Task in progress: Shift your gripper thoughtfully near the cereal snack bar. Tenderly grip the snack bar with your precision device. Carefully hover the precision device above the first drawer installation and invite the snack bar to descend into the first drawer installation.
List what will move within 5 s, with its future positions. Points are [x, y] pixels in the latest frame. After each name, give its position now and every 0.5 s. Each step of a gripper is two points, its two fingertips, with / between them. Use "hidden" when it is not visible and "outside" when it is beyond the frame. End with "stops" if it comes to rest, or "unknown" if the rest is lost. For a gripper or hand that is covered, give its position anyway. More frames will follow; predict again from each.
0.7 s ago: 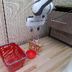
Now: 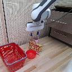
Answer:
yellow snack box: [35, 48] [35, 48] [35, 48] [35, 49] [34, 49] [34, 47] [35, 42] [35, 35] [36, 25] [39, 13] [45, 3]
red bowl: [31, 54] [31, 54] [31, 54] [30, 55] [29, 55] [29, 55] stops
gripper: [38, 34]/[32, 35] [38, 39]/[32, 40] [36, 42]/[30, 44] [35, 45]/[29, 47] [35, 46]/[30, 47] [34, 46]/[32, 46] [34, 41]/[33, 42] [34, 32]/[33, 32] [35, 22]/[33, 23] [36, 11]/[34, 12] outside

